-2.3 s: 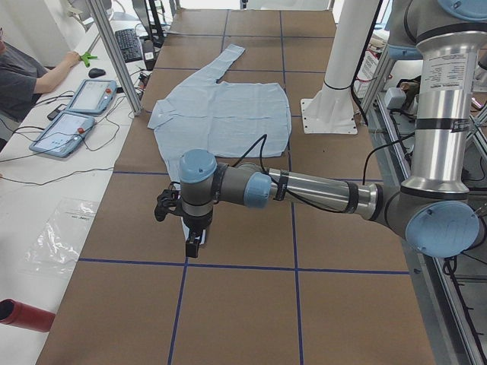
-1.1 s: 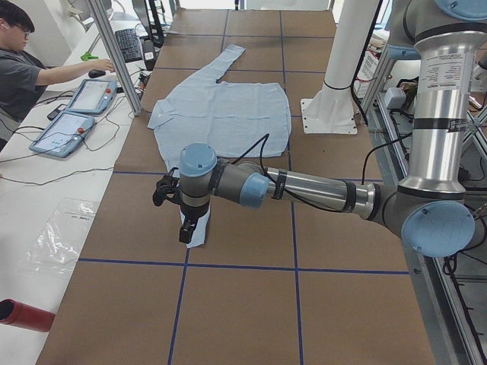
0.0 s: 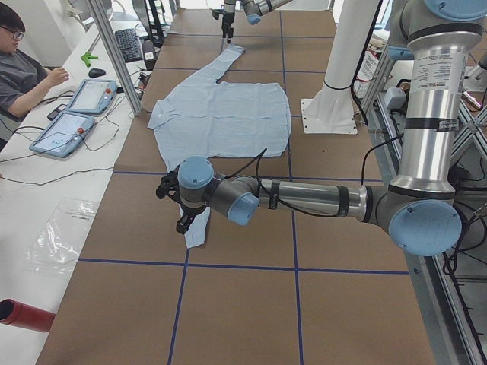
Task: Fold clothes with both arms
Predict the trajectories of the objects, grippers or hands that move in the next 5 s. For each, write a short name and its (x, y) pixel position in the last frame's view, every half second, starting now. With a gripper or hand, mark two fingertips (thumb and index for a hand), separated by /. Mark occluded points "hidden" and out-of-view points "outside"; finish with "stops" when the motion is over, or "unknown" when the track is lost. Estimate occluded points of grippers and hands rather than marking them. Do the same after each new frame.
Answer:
robot's left gripper: (186, 228)/(200, 207) (185, 228)/(199, 206) (185, 227)/(199, 206) (184, 228)/(199, 207) (185, 232)/(199, 210) (185, 233)/(199, 211) (183, 231)/(197, 209) (181, 235)/(195, 213) (180, 247)/(194, 224) (179, 250)/(193, 227) (179, 251)/(192, 228)
robot's right gripper: (229, 43)/(225, 38) (231, 47)/(228, 42) (232, 47)/(229, 43) (231, 47)/(230, 45) (229, 44)/(229, 44) (224, 41)/(224, 41) (216, 53)/(216, 53) (209, 73)/(209, 73) (194, 81)/(194, 81) (184, 95)/(184, 95) (191, 108)/(191, 108)

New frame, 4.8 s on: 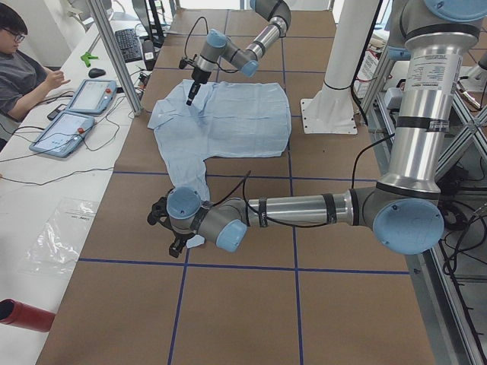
robot's left gripper: (179, 250)/(193, 228) (179, 252)/(192, 229) (179, 253)/(192, 230) (179, 253)/(192, 230) (179, 253)/(192, 230) (176, 253)/(188, 230) (186, 252)/(192, 228) (205, 249)/(205, 228) (200, 245)/(200, 227) (195, 247)/(194, 232) (198, 248)/(198, 234)
robot's right gripper: (188, 105)/(188, 105) (195, 110)/(195, 110) (192, 117)/(192, 117) (191, 123)/(191, 123) (187, 125)/(188, 122) (189, 123)/(191, 116) (203, 106)/(206, 96) (212, 85)/(215, 75) (218, 78)/(219, 68) stops

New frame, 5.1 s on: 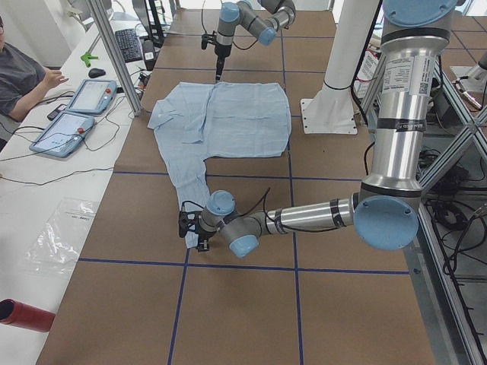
light blue long-sleeved shirt: (215, 131) (215, 131) (215, 131) (215, 131) (215, 131) (216, 129) (216, 128) (217, 126) (218, 124) stops
hand on the right: (60, 72)/(68, 78) (65, 77)/(71, 84) (66, 78)/(72, 86) (66, 78)/(73, 85) (66, 78)/(73, 85) (68, 79)/(74, 85) (69, 79)/(76, 84) (70, 79)/(77, 84) stops
robot's left gripper: (198, 247)/(198, 234) (199, 246)/(199, 236) (199, 246)/(199, 236) (199, 246)/(199, 236) (200, 245)/(199, 236) (199, 238)/(199, 238) (198, 224)/(198, 224) (180, 188)/(180, 188) (174, 133)/(174, 133) (184, 90)/(184, 90) (197, 76)/(197, 75)
robot's right gripper: (218, 80)/(219, 70) (218, 80)/(219, 70) (218, 80)/(219, 70) (218, 79)/(220, 69) (218, 79)/(220, 69) (218, 79)/(220, 69) (220, 76)/(222, 66) (224, 66)/(224, 56) (227, 53)/(226, 44) (233, 45)/(230, 37) (235, 44)/(232, 36)

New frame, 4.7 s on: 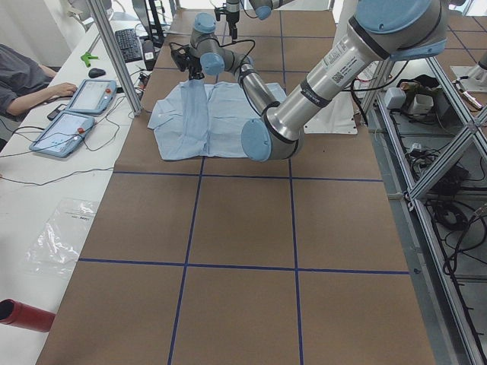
hand on the right: (72, 85)/(78, 89) (69, 82)/(75, 86) (68, 80)/(73, 84) stops
robot's left gripper: (190, 80)/(190, 80) (198, 75)/(198, 75) (203, 85)/(203, 85) (218, 87)/(215, 80) (220, 93)/(214, 78) (223, 102)/(219, 86) (230, 103)/(227, 87) (236, 105)/(233, 88) stops
robot's right gripper: (234, 44)/(231, 36) (235, 45)/(233, 37) (235, 45)/(232, 37) (234, 45)/(231, 37) (232, 45)/(230, 37) (239, 54)/(239, 48) (259, 74)/(260, 66) (277, 85)/(276, 77) (279, 88)/(278, 80) stops

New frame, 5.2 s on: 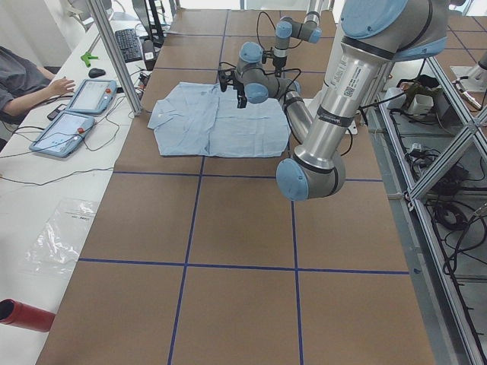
robot's left gripper: (239, 107)/(235, 90) (239, 107)/(235, 90) (238, 108)/(235, 91) (238, 110)/(235, 93) (255, 127)/(251, 111) (273, 149)/(268, 134) (278, 157)/(273, 144) (279, 157)/(276, 149) (278, 156)/(277, 153) (277, 152)/(277, 152) (275, 149)/(274, 148)
robot's right gripper: (277, 87)/(277, 82) (274, 88)/(274, 83) (273, 87)/(274, 84) (273, 85)/(273, 85) (273, 84)/(273, 84) (271, 82)/(271, 82) (270, 81)/(270, 81) (269, 80)/(269, 80) (267, 79)/(267, 79) (266, 78)/(266, 78) (261, 74)/(261, 74)

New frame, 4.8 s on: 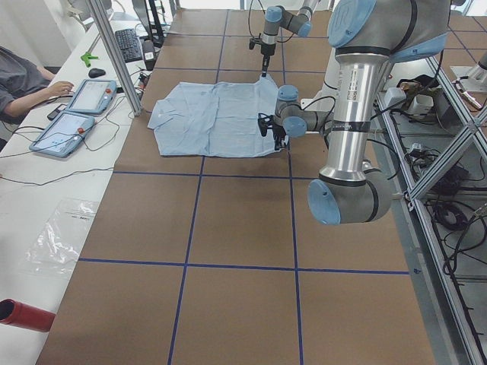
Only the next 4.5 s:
light blue long-sleeved shirt: (218, 119) (216, 119) (214, 119) (210, 119) (201, 118) (197, 118) (192, 117) (191, 117) stops
robot's left gripper: (276, 149)/(276, 149) (269, 148)/(269, 148) (264, 146)/(264, 146) (254, 138)/(254, 138) (227, 129)/(227, 129) (199, 129)/(199, 129) (176, 135)/(176, 135) (167, 141)/(167, 141) (164, 141)/(164, 141) (164, 146)/(164, 142)
robot's right gripper: (263, 76)/(263, 76) (259, 72)/(259, 72) (256, 69)/(256, 69) (248, 65)/(248, 65) (232, 62)/(232, 62) (208, 59)/(208, 59) (192, 58)/(192, 58) (186, 66)/(186, 66) (183, 69)/(183, 69) (182, 72)/(184, 70)

